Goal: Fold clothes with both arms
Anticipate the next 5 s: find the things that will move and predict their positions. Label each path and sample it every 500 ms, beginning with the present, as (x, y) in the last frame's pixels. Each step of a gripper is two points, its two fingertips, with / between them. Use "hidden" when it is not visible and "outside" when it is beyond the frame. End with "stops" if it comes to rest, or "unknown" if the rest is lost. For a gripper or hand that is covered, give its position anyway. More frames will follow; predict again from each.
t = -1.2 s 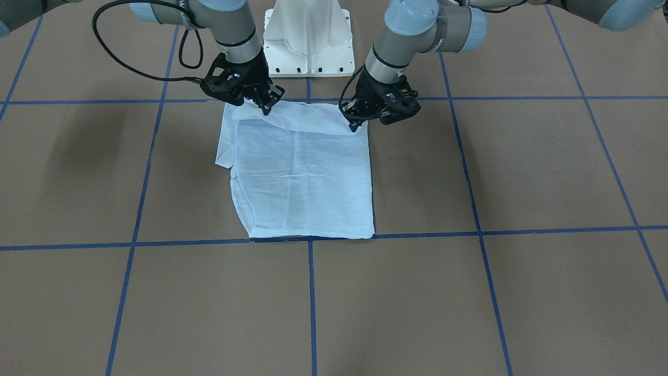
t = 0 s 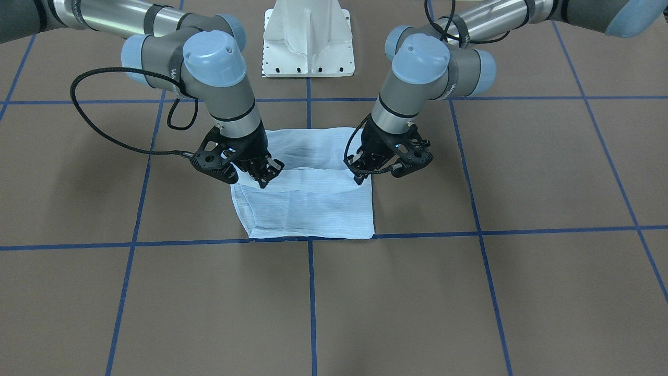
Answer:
robot's left gripper: (360, 188)/(359, 188) (356, 194)/(355, 195) (356, 197)/(356, 197) (360, 202)/(359, 202) (358, 202)/(358, 203) (375, 199)/(351, 210) (410, 204)/(379, 215) (514, 209)/(477, 213) (656, 189)/(610, 185) outside outside
robot's right gripper: (263, 190)/(262, 190) (264, 199)/(263, 199) (264, 202)/(263, 202) (267, 208)/(266, 207) (268, 214)/(263, 212) (276, 229)/(249, 217) (274, 225)/(238, 215) (173, 222)/(128, 218) (18, 198)/outside outside outside

